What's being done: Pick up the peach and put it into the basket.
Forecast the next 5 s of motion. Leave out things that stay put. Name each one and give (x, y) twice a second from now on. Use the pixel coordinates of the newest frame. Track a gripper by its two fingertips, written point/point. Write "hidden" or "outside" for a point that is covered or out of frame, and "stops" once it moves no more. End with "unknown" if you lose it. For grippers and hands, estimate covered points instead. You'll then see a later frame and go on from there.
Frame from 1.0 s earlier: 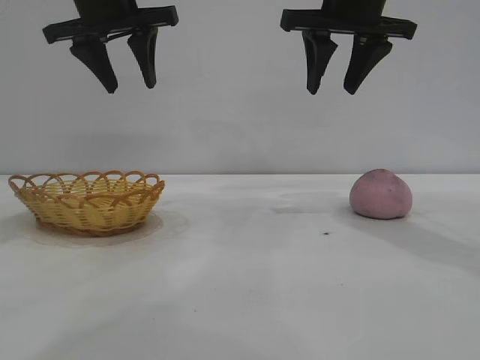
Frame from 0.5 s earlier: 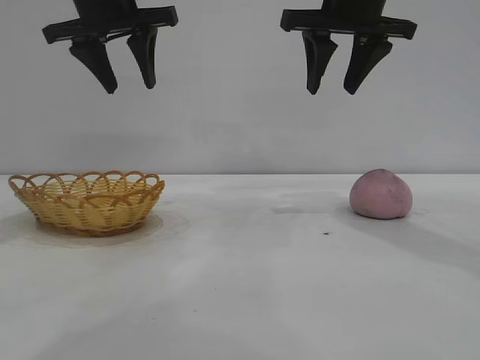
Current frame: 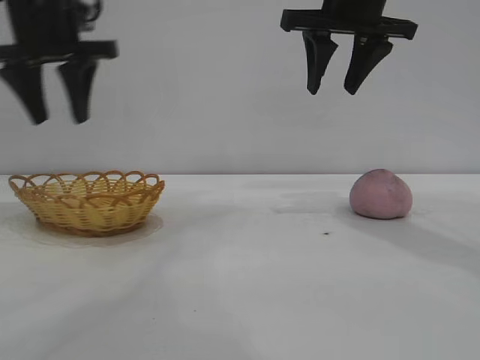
yellow wicker basket: (88, 203) (88, 203) (142, 174) (187, 175) (194, 201) (192, 211) stops
left gripper: (40, 124)/(81, 122) (20, 178)/(56, 175) (70, 175)/(89, 165) (110, 188)/(119, 173) (100, 218)/(134, 190) (45, 213)/(83, 182) (0, 196)/(17, 173) outside outside outside outside
right gripper: (313, 94)/(350, 94) (312, 95)/(350, 95) (312, 95)/(351, 95) (312, 96)/(350, 96) (311, 96)/(349, 96) (311, 96)/(349, 96) (311, 95)/(349, 96) (311, 101)/(350, 102) (312, 113)/(351, 113) (339, 128)/(378, 124) (364, 177)/(387, 172)

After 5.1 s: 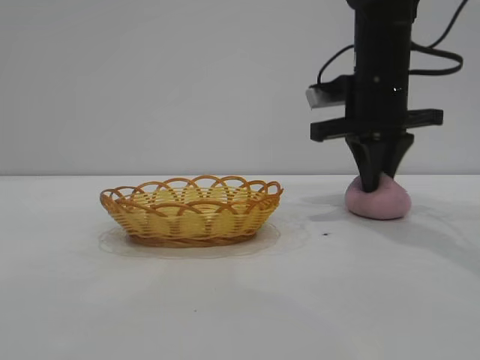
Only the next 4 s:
pink peach: (378, 196) (317, 197) (256, 198) (194, 199) stops
right gripper: (370, 192)/(387, 187) (314, 166)/(346, 164) (259, 139)/(304, 141) (203, 113)/(263, 118) (404, 112)/(447, 109) outside outside outside outside

